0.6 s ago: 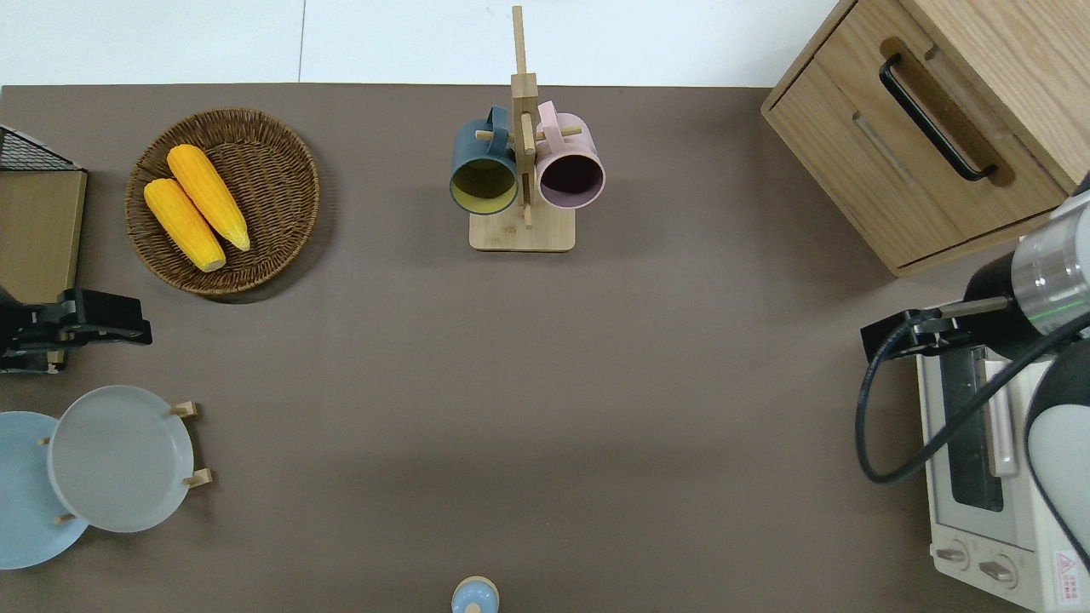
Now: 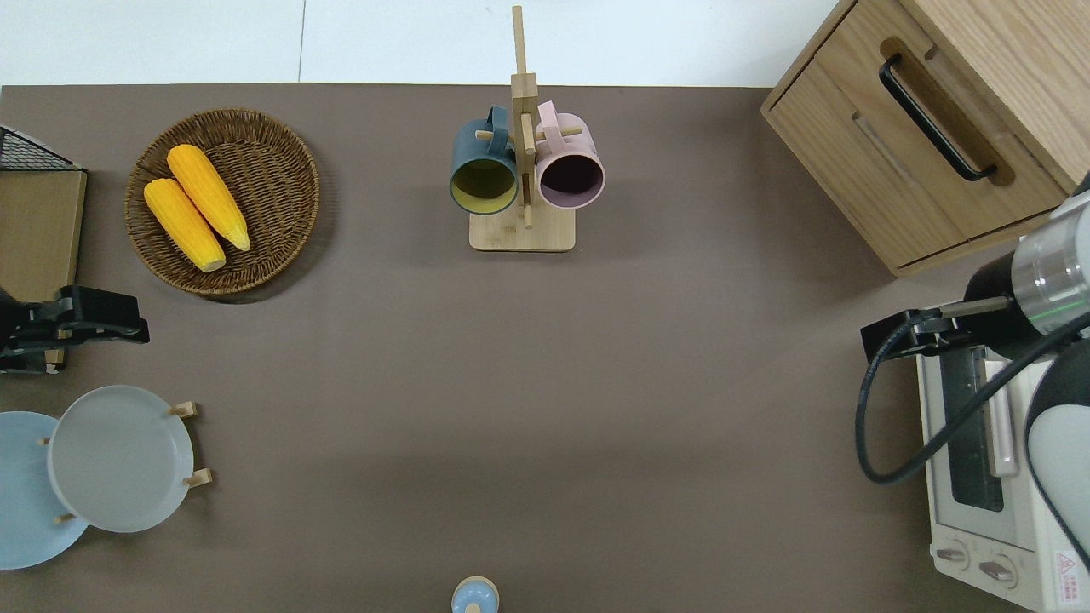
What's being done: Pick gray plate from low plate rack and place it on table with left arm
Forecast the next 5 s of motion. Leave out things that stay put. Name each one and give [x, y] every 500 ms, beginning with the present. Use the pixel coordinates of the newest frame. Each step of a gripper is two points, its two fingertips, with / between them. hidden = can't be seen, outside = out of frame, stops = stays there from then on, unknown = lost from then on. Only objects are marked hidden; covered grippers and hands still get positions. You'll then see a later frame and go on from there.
gray plate: [121, 458] [121, 458] [121, 458] [121, 458] [121, 458] [121, 458] [121, 458] [121, 458] [116, 457] [105, 453] [93, 449]
robot's left gripper: [142, 330]/[47, 361] [140, 331]/[44, 363] [140, 332]/[44, 363] [140, 332]/[44, 363] [113, 345]/[9, 374] [96, 407]/outside [107, 459]/[6, 467] [90, 474]/[23, 479] [75, 474]/[41, 477] [64, 472]/[51, 473] [39, 461]/[27, 462]

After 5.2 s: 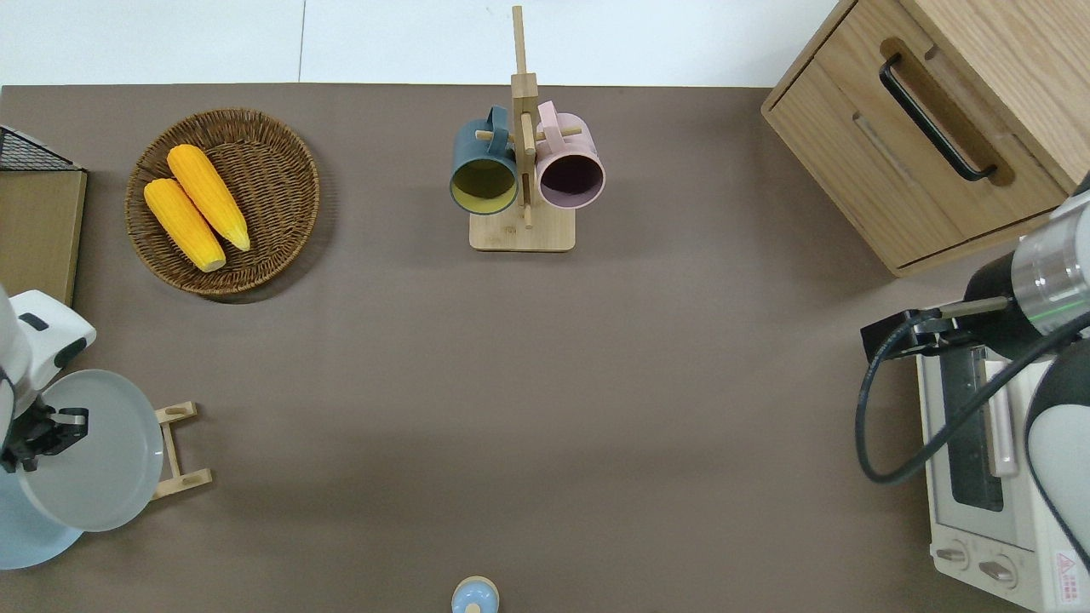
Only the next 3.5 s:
gray plate: [90, 450] [199, 434] [291, 410] [332, 410] [341, 412] stops
robot's left gripper: [28, 463]/[15, 465] [131, 452]/[120, 454] [236, 426]/[227, 428] [290, 427]/[281, 429] [312, 425]/[260, 438] [300, 391]/[231, 411] [224, 337]/[144, 362] [174, 334]/[76, 356]

